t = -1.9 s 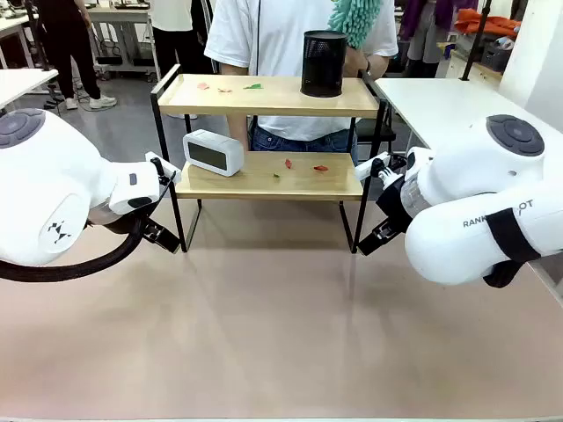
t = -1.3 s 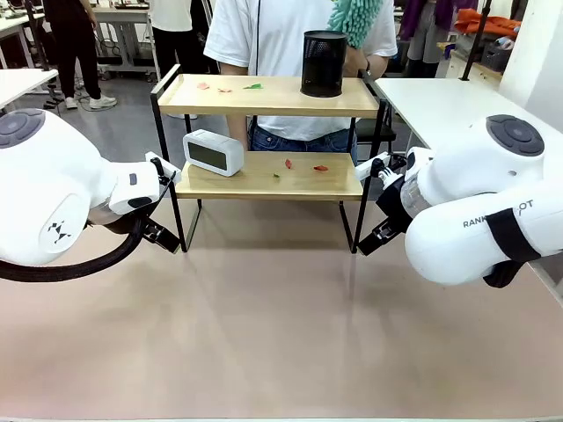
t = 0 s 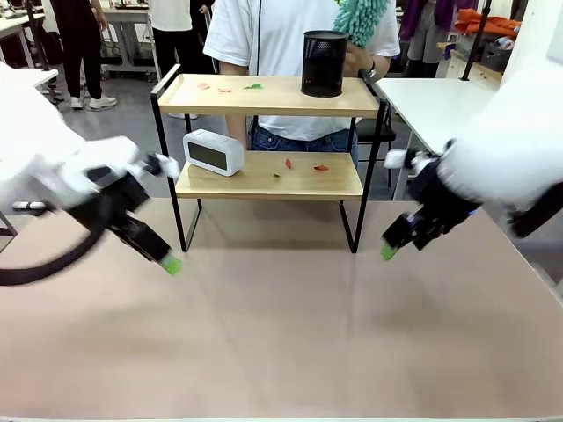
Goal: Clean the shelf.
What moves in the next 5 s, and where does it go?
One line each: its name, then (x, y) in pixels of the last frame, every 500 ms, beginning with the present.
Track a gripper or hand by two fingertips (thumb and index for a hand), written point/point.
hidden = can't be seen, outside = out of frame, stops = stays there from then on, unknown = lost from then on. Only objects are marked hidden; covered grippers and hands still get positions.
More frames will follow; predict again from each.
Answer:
teal microfiber duster: (362, 12) (368, 12) (379, 13) (407, 29) (439, 88) (444, 116) (446, 117) (444, 117) (440, 119) stops
hand on the right: (349, 40)/(344, 48) (351, 41)/(346, 47) (356, 43)/(349, 48) (365, 53)/(358, 60) (381, 88)/(376, 101) (381, 103)/(372, 117) (380, 105)/(369, 120) stops
robot's left gripper: (187, 272)/(168, 259) (0, 147)/outside outside outside stops
robot's right gripper: (425, 250)/(392, 255) outside outside outside outside outside outside (510, 157)/(514, 109) (463, 156)/(465, 107) (457, 153)/(458, 105) (453, 147)/(454, 110)

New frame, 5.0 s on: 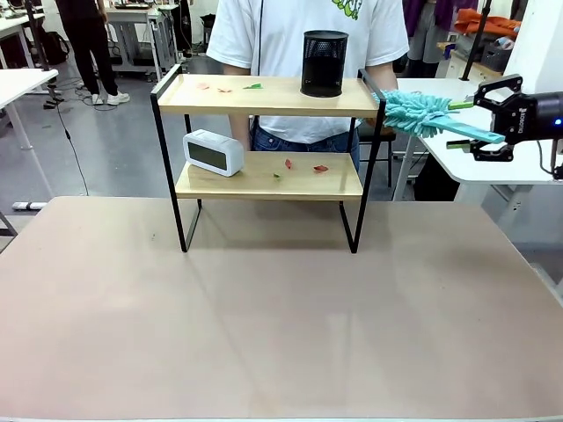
teal microfiber duster: (436, 118) (435, 119) (434, 121) (473, 129) (538, 141) (552, 200) (554, 192) (554, 192) (554, 192) (555, 184) (555, 134)
black mesh pen holder: (324, 64) (324, 64) (324, 64) (324, 64) (324, 64) (324, 64) (324, 64) (328, 40) (332, 15) (329, 1) (313, 2)
hand on the right: (378, 105)/(367, 120) (370, 112)/(371, 126) (362, 119)/(375, 133) (351, 134)/(364, 147) (338, 155)/(343, 167) (329, 160)/(334, 172) (317, 155)/(320, 168) (321, 96)/(324, 104) (325, 37)/(327, 39) (321, 3)/(321, 2) (305, 4)/(308, 1)
robot's right gripper: (453, 147)/(454, 110) (449, 135)/(449, 124) (448, 133)/(448, 127) (479, 139)/(478, 133) outside outside outside outside outside outside outside

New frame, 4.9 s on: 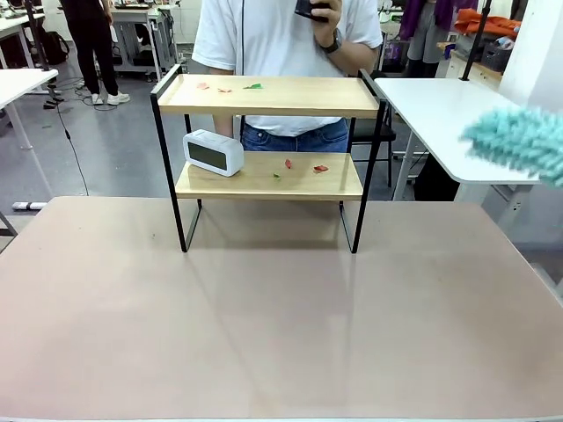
teal microfiber duster: (560, 155) (537, 53) (540, 54) (457, 46) (393, 42) (354, 43) (355, 56) (333, 73) (295, 78) (268, 81) (269, 88)
black mesh pen holder: (316, 2) (303, 4) (306, 2) (326, 2) hidden (352, 1) (351, 2) (349, 2) stops
large peach paper scrap: (203, 86) (203, 86) (203, 86) (203, 86) (203, 86) (203, 86) (203, 86) (203, 86) (203, 86) (195, 87) (179, 105)
small peach paper scrap: (224, 91) (224, 91) (224, 91) (224, 91) (224, 91) (224, 91) (224, 91) (224, 91) (224, 91) (211, 96) (194, 155)
long green paper scrap: (253, 86) (253, 86) (253, 86) (253, 86) (253, 86) (253, 86) (253, 86) (253, 86) (244, 86) (222, 91) (216, 150)
hand on the right: (308, 4)/(311, 1) (295, 5)/(300, 1) (297, 5)/(298, 3) (318, 5)/(318, 3) outside (345, 4)/(347, 1) (342, 5)/(341, 4) (341, 5)/(339, 5) outside outside (341, 9)/(340, 9)
robot's right gripper: outside outside outside (501, 84)/(498, 79) (393, 62)/(388, 59) (379, 73)/(374, 70) (380, 86)/(374, 84) (359, 103)/(354, 101) (320, 113)/(315, 111) (300, 111)/(294, 110) (316, 119)/(312, 118)

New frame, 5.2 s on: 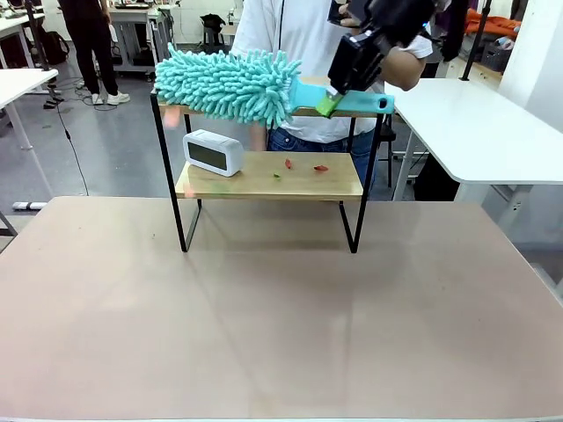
teal microfiber duster: (274, 91) (361, 56) (449, 22) (524, 39) (541, 131) (520, 182) (533, 175) (533, 175) (533, 175) (535, 175) (534, 197)
black mesh pen holder: (349, 3) (348, 2) (347, 2) (344, 2) (336, 20) (327, 51) (325, 63) stops
white digital clock: (213, 153) (213, 153) (213, 153) (213, 153) (213, 153) (213, 153) (213, 153) (213, 153) (230, 128) (286, 34) (304, 6)
large peach paper scrap: (172, 117) (172, 200) (172, 283) (172, 333) stops
small peach paper scrap: (188, 191) (193, 222) (197, 252) (200, 271) stops
long green paper scrap: (220, 187) (223, 211) (225, 234) (227, 248) stops
hand on the right: (341, 9)/(340, 9) (340, 8)/(338, 8) (339, 7)/(337, 7) (336, 6)/(335, 5) (323, 14)/(339, 12) (307, 26)/(340, 21) (306, 15)/(322, 7) (230, 128)/(209, 119) (236, 132)/(226, 120) (295, 39)/(290, 31) (306, 12)/(302, 4)
robot's right gripper: (329, 119)/(326, 118) (370, 122)/(369, 120) (410, 83)/(411, 77) outside outside outside outside outside outside outside outside

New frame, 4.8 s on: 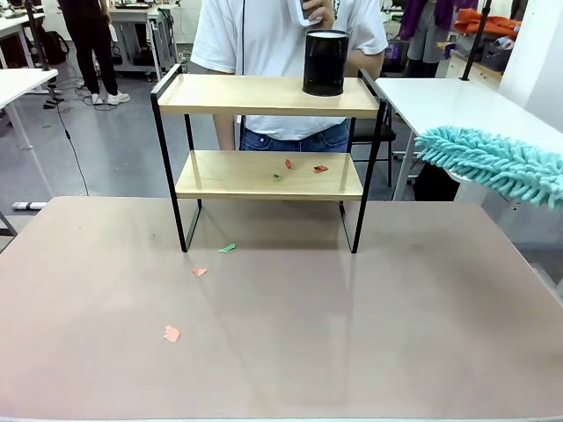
teal microfiber duster: (537, 176) (529, 229) (456, 238) (436, 238) (412, 210) (387, 181) (373, 174) (362, 179) (348, 178) (340, 183) (336, 194)
white digital clock: (304, 4) (304, 9) (309, 6) (327, 5) (334, 4) stops
small green paper scrap: (276, 176) (276, 176) (276, 176) (276, 176) (276, 176) (276, 176) (276, 176) (276, 176) (276, 176) (276, 176) (261, 189)
red paper scrap: (289, 164) (289, 164) (289, 164) (289, 164) (289, 164) (289, 164) (289, 164) (289, 164) (289, 164) (274, 171) (254, 186)
red paper scrap: (321, 168) (321, 168) (321, 168) (321, 168) hidden hidden (321, 168) (314, 167) (299, 167) (280, 173) (260, 186)
hand on the right: (306, 12)/(304, 4) (305, 12)/(300, 4) (309, 9)/(304, 2) (325, 9)/(321, 1) (331, 7)/(327, 1) stops
robot's right gripper: outside outside (554, 290)/(556, 287) (520, 289)/(521, 286) (469, 257)/(467, 255) (420, 218)/(416, 216) (403, 208)/(398, 207) (390, 220)/(385, 219) (376, 218)/(370, 218) (373, 224)/(368, 224) (379, 231)/(375, 233)

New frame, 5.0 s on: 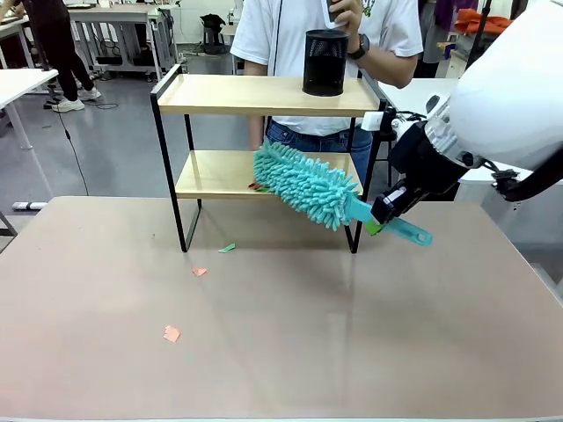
teal microfiber duster: (336, 194) (342, 220) (370, 237) (432, 242) (494, 246) (519, 248) (508, 232) (494, 202) (522, 189) (538, 182) (536, 184)
white digital clock: (337, 4) (337, 4) (333, 11) (322, 31) (311, 50) (305, 59) (304, 105) (308, 150) stops
small green paper scrap: (261, 189) (250, 231) (244, 256) stops
red paper scrap: (254, 186) (256, 245) (258, 281) stops
red paper scrap: (260, 186) (263, 229) (265, 255) stops
hand on the right: (333, 7)/(332, 1) (333, 7)/(331, 1) (331, 14)/(328, 10) (326, 31)/(321, 34) (321, 48)/(314, 57) (318, 57)/(311, 69) (313, 96)/(312, 111) (308, 126)/(314, 142) (308, 126)/(316, 142) (303, 130)/(320, 139) (322, 152)/(338, 158)
robot's right gripper: (379, 231)/(375, 233) (386, 262)/(384, 264) (414, 269)/(413, 270) outside outside outside outside outside outside outside outside

